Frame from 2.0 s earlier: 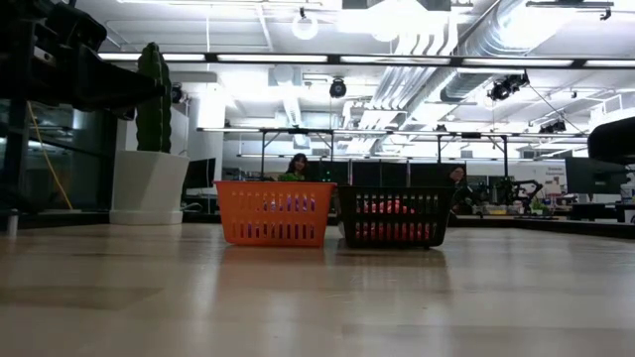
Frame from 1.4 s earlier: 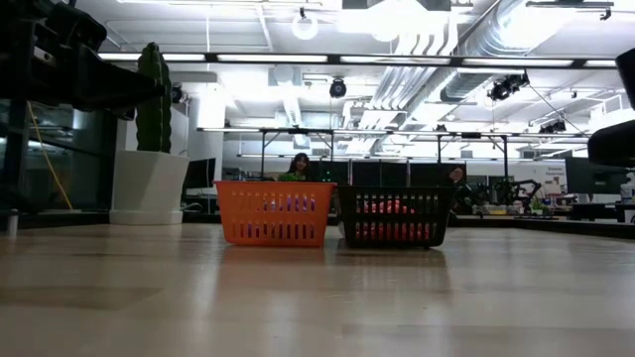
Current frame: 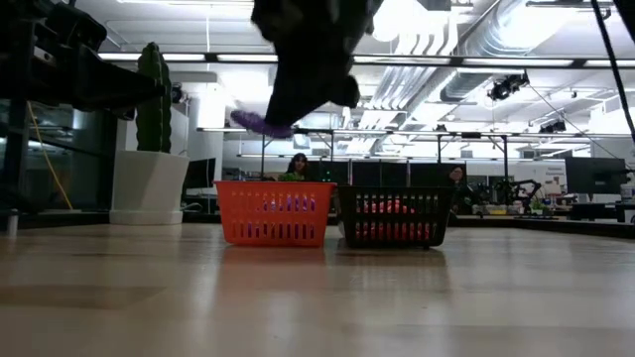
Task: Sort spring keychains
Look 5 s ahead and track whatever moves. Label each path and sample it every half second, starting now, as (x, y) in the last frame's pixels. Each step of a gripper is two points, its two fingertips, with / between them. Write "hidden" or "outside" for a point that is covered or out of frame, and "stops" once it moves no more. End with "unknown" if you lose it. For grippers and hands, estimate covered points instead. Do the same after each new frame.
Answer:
purple spring coil keychain: (262, 125) (280, 157) (284, 203) stops
purple spring coil keychain: hidden hidden hidden hidden hidden hidden hidden hidden hidden (633, 211) (383, 143)
robot's right gripper: (270, 124)/(272, 126) (286, 157)/(289, 159) (292, 145)/(302, 152) (444, 130)/(456, 136) outside outside outside outside outside outside (358, 129)/(361, 131)

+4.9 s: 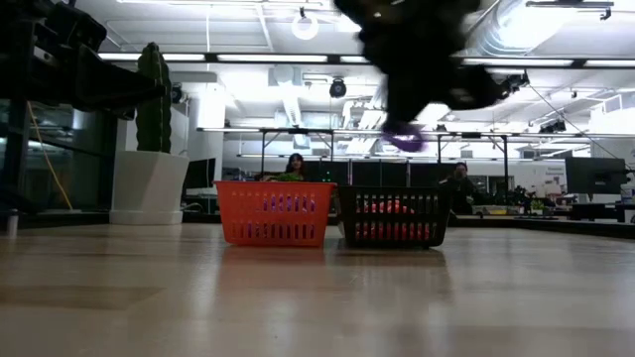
purple spring coil keychain: (404, 137) (298, 170) (295, 190) (293, 202) stops
robot's right gripper: (395, 131)/(399, 134) (280, 155)/(286, 159) (287, 166)/(306, 176) (305, 115)/(315, 122) (390, 120)/(392, 129) (449, 127)/(452, 138) (484, 106)/(474, 119) (507, 89)/(493, 101) (526, 72)/(508, 84) (521, 74)/(505, 86) (521, 74)/(505, 86)

